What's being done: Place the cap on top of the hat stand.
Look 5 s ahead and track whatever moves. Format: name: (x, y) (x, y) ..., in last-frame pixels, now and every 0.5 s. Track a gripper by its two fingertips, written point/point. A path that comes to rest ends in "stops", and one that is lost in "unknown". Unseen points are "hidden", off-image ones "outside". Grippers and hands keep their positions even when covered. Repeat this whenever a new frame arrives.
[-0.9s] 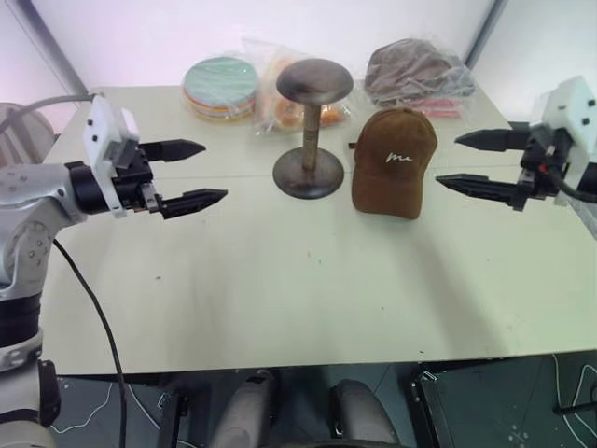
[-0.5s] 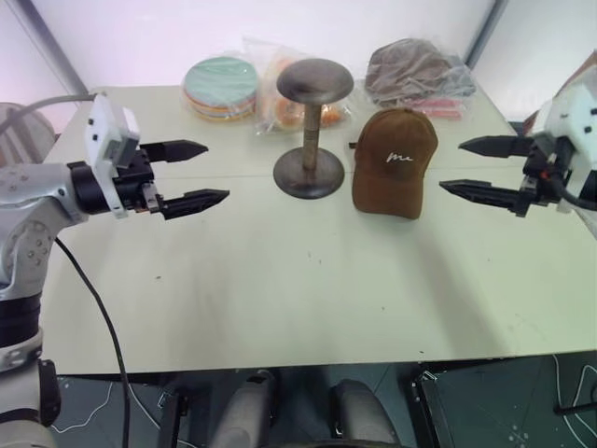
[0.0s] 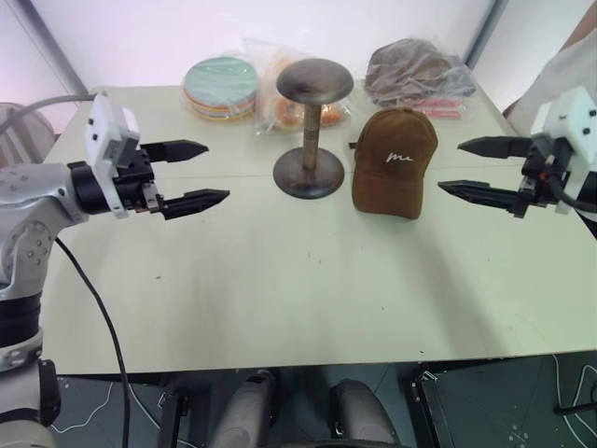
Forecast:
brown baseball cap: (393, 162) (393, 162) (393, 162) (391, 163) (389, 164) (381, 163) (380, 157) (398, 66) (353, 44) (299, 62) (311, 112)
left gripper: (209, 149)/(230, 192) (210, 147)/(231, 191) (212, 156)/(233, 198) (209, 159)/(231, 202) (205, 161)/(228, 203) (204, 161)/(228, 203) (203, 159)/(228, 203) (211, 159)/(234, 201) (214, 160)/(237, 202) (215, 161)/(239, 203) (207, 159)/(230, 201)
right gripper: (457, 147)/(437, 184) (441, 187)/(424, 223) (424, 206)/(403, 233) (428, 200)/(403, 225) (423, 196)/(403, 219) (416, 196)/(410, 205) (417, 190)/(413, 196) (448, 112)/(444, 120) (411, 90)/(407, 100) (362, 103)/(357, 114) (362, 152)/(357, 162)

